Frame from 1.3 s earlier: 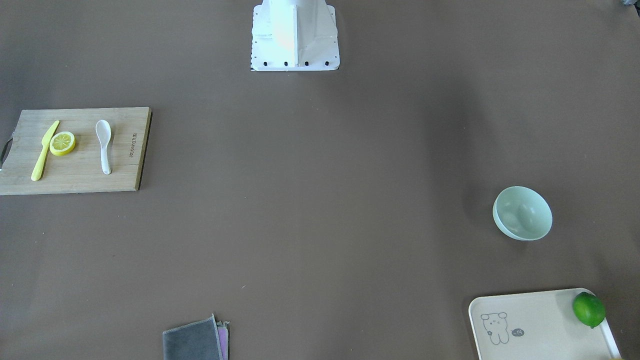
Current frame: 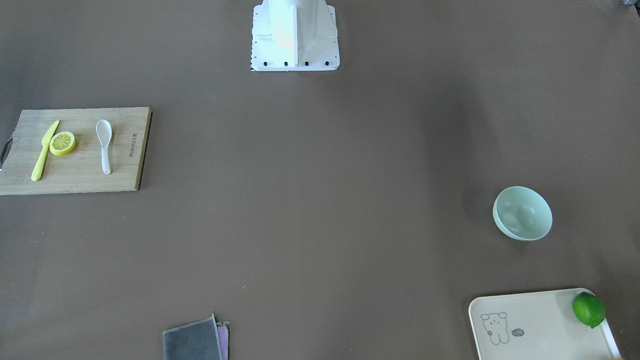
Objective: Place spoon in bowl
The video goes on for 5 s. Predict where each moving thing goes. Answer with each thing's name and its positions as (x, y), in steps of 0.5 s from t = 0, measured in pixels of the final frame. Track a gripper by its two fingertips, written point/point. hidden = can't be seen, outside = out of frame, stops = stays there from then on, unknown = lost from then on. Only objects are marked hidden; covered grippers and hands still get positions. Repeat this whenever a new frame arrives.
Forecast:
robot's left gripper: outside outside outside outside outside outside outside (617, 198)/(585, 195) (574, 213)/(541, 212) (572, 215)/(540, 215) (566, 213)/(535, 212)
robot's right gripper: outside outside outside outside outside outside outside outside outside outside (13, 154)/outside

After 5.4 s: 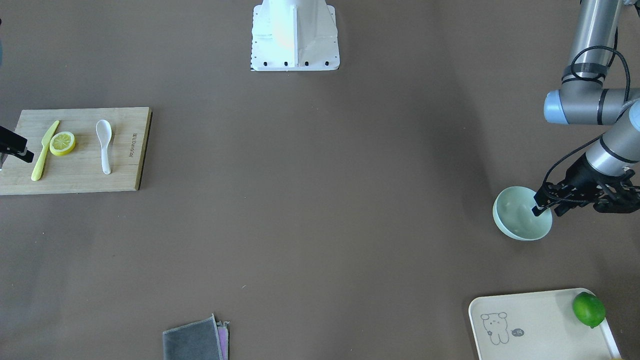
pale green bowl: (522, 213) (507, 207) (455, 207) (384, 210) (341, 194) (304, 180) stops
white spoon: (104, 144) (104, 144) (104, 144) (104, 144) (104, 144) (104, 144) (104, 144) (104, 144) (105, 144) (111, 146) (117, 147)
robot's left gripper: (560, 214)/(533, 213) (531, 212)/(529, 212) (503, 213)/(502, 213) (410, 208)/(408, 208) (356, 192)/(355, 192) (328, 174)/(327, 175) (326, 172)/(324, 172) (334, 160)/(304, 165) (341, 163)/(309, 168) (348, 168)/(314, 172) (370, 173)/(335, 176)
robot's right gripper: (31, 159)/outside (35, 158)/outside (40, 156)/(1, 159) (70, 156)/(31, 159) (108, 154)/(69, 160) (124, 155)/(87, 162) (120, 157)/(84, 163) (123, 155)/(88, 160) (117, 157)/(100, 160) (111, 156)/(105, 157) (114, 156)/(107, 158)

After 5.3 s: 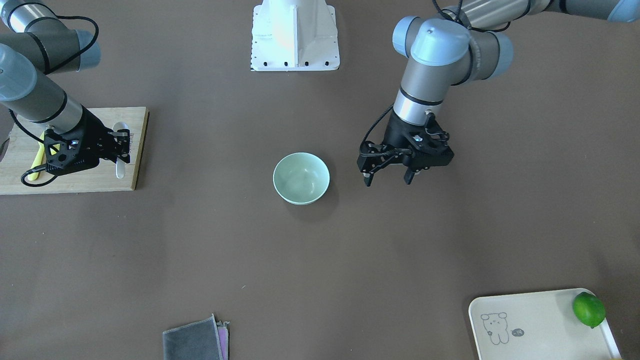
white spoon: (120, 148) (186, 152) (245, 162) (302, 173) (304, 178) (305, 183) stops
robot's left gripper: (405, 182)/(369, 184) (524, 199)/(482, 198) (613, 192)/(566, 184) (623, 187)/(576, 180) (624, 186)/(577, 180) (623, 188)/(577, 182) (627, 190)/(581, 184) outside/(619, 177) outside outside outside
robot's right gripper: (130, 161)/(124, 162) (192, 165)/(185, 166) (273, 175)/(266, 177) (307, 184)/(301, 185) (314, 182)/(306, 184) (326, 180)/(294, 188) (254, 152)/(210, 164) (122, 124)/(72, 137) (8, 123)/outside outside outside

